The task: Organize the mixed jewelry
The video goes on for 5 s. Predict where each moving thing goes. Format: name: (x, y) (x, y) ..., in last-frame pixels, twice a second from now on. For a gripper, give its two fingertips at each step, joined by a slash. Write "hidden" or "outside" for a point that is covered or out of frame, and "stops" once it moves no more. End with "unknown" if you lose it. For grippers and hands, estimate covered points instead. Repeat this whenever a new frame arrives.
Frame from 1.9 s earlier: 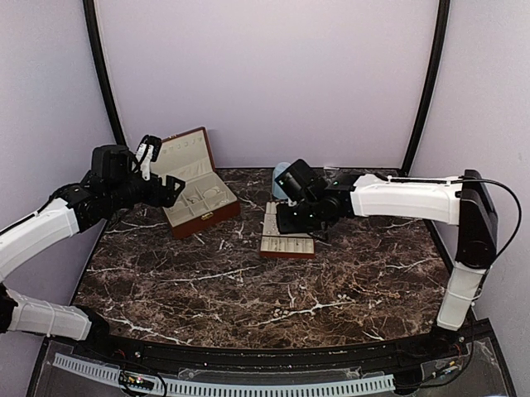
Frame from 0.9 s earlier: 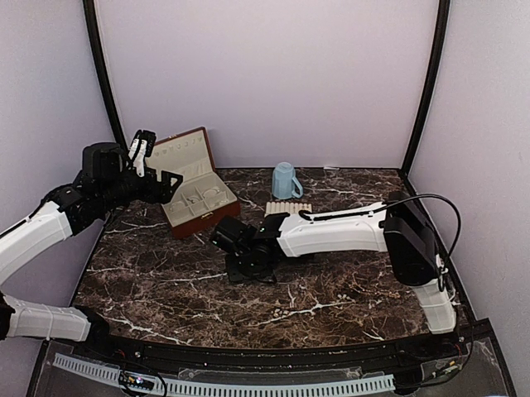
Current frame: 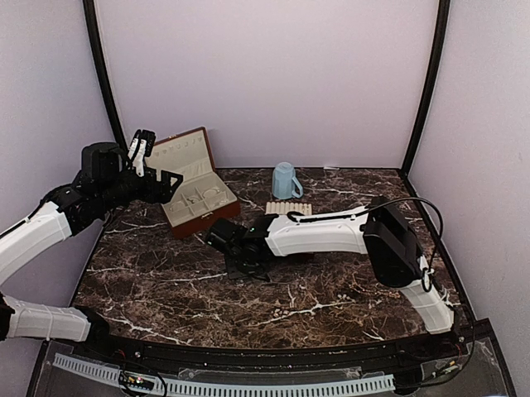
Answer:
robot's left gripper: (156, 172)/(182, 178) (156, 172)/(182, 178) (157, 172)/(182, 178) (157, 172)/(182, 178) (159, 179)/(183, 180) (194, 230)/(211, 225) (227, 253)/(237, 247) (240, 255)/(247, 251) (242, 257)/(246, 255) (245, 256)/(246, 255) (246, 253)/(247, 253)
robot's right gripper: (241, 270)/(248, 269) (240, 269)/(247, 268) (241, 269)/(246, 269) (241, 269)/(244, 268) (244, 267)/(244, 267) (256, 256)/(257, 256) (257, 250)/(257, 250) (250, 253)/(251, 253) (250, 254)/(250, 254) (250, 255)/(250, 254) (249, 254)/(258, 250)

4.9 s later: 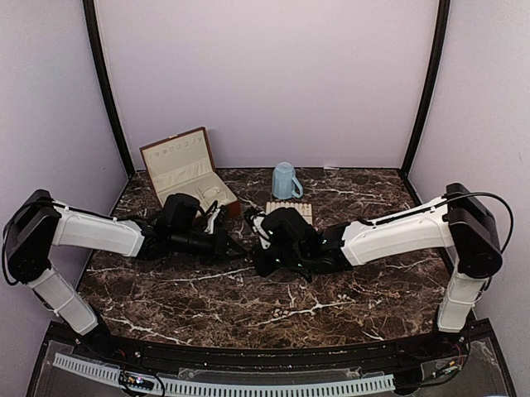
gold ring: (248, 259) (242, 235) (234, 204) (234, 207) (234, 208) (256, 199) hidden hidden hidden hidden hidden
robot's left gripper: (246, 255)/(247, 255) (238, 232)/(239, 232) (228, 202)/(228, 202) (231, 205)/(231, 205) (231, 205)/(231, 205) (225, 208)/(231, 208) (180, 181)/(198, 179) (143, 182)/(165, 180) (135, 183)/(158, 182) stops
robot's right gripper: (250, 254)/(252, 253) (252, 224)/(270, 221) (239, 213)/(248, 215) (237, 208)/(240, 210) (238, 206)/(239, 206) (245, 203)/(246, 203) (297, 192)/(297, 192) (301, 196)/(302, 196) (300, 206)/(301, 206) stops

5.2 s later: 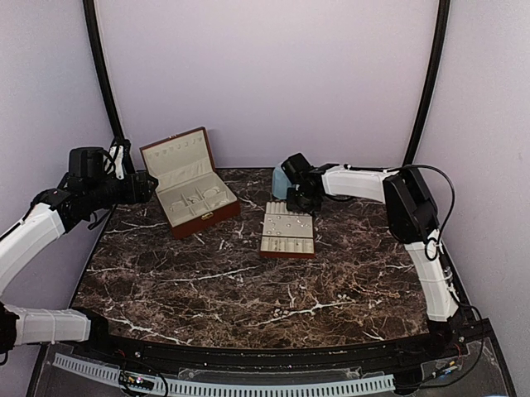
robot's left gripper: (134, 183)/(158, 182) (134, 183)/(158, 182) (134, 183)/(158, 182) (134, 183)/(158, 182) (134, 183)/(158, 182) (134, 183)/(158, 182) (134, 183)/(158, 182) (134, 184)/(158, 183) (128, 186)/(153, 186) (132, 189)/(156, 189) (142, 194)/(165, 195)
robot's right gripper: (301, 207)/(301, 207) (299, 206)/(303, 206) (300, 198)/(302, 198) (301, 198)/(301, 198) (301, 203)/(301, 203) (300, 204)/(301, 204) (300, 204)/(300, 204) (299, 202)/(302, 202) (313, 181)/(324, 182) (342, 215)/(355, 216) (325, 263)/(336, 261)

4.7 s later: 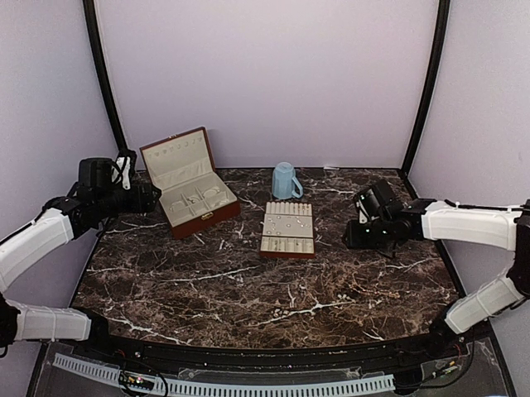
small metallic earring: (342, 297) hidden hidden hidden hidden hidden hidden hidden (331, 283) hidden hidden
robot's left gripper: (137, 192)/(161, 193) (145, 195)/(167, 196) (149, 196)/(171, 197) (149, 197)/(172, 198) (149, 197)/(172, 198) (150, 197)/(172, 199) (177, 207)/(197, 212) (233, 242)/(251, 248) (261, 243)/(278, 252) stops
robot's right gripper: (342, 239)/(355, 240) (313, 276)/(324, 274) (330, 291)/(339, 289) (345, 296)/(357, 293) (347, 298)/(356, 295) (343, 294)/(348, 293) (336, 287)/(338, 286) (325, 273)/(326, 273) (332, 277)/(338, 276) (335, 282)/(342, 281) (333, 286)/(338, 284)

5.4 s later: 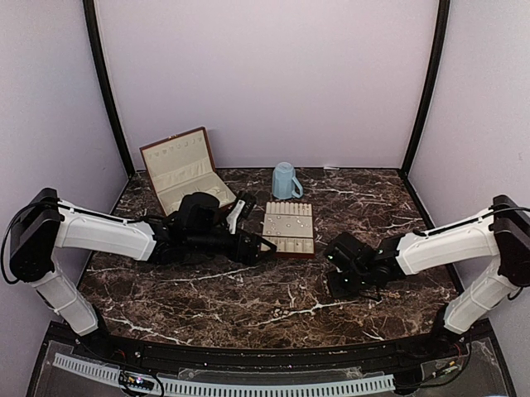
robot's left gripper: (258, 241)/(275, 249) (279, 258)/(295, 267) (300, 272)/(312, 283) (310, 272)/(319, 282) (315, 274)/(321, 281) (321, 275)/(327, 282) (325, 276)/(328, 280) (322, 275)/(324, 277) (303, 253)/(306, 255) (249, 205)/(252, 206) (204, 177)/(206, 178)
robot's right gripper: (333, 286)/(335, 285) (330, 279)/(331, 278) (329, 274)/(330, 274) (327, 269)/(328, 269) (326, 268)/(327, 268) (324, 268)/(326, 268) (324, 268)/(326, 268) (325, 269)/(328, 269) (317, 261)/(336, 263) (317, 255)/(337, 256) (315, 253)/(334, 254)

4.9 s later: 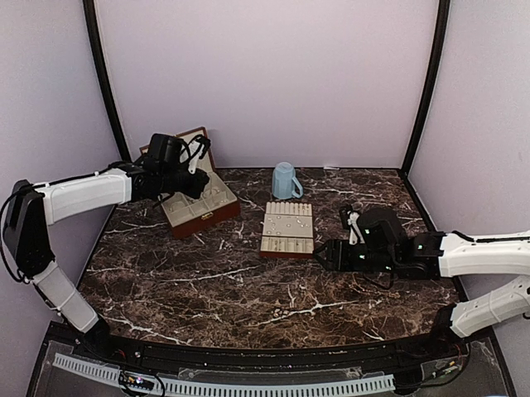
robot's left gripper: (206, 180)/(209, 181) (203, 195)/(206, 195) (194, 197)/(196, 198) (194, 198)/(196, 199) (197, 202)/(199, 203) (195, 204)/(201, 207) (192, 201)/(203, 205) (167, 156)/(188, 161) (156, 162)/(179, 166) (156, 177)/(179, 183) (159, 180)/(181, 186)
robot's right gripper: (314, 253)/(333, 254) (317, 256)/(336, 257) (317, 256)/(335, 257) (316, 256)/(335, 257) (316, 258)/(335, 260) (315, 259)/(334, 261) (315, 259)/(334, 261) (313, 260)/(331, 259) (282, 277)/(298, 273) (253, 291)/(267, 285) (267, 309)/(279, 302)

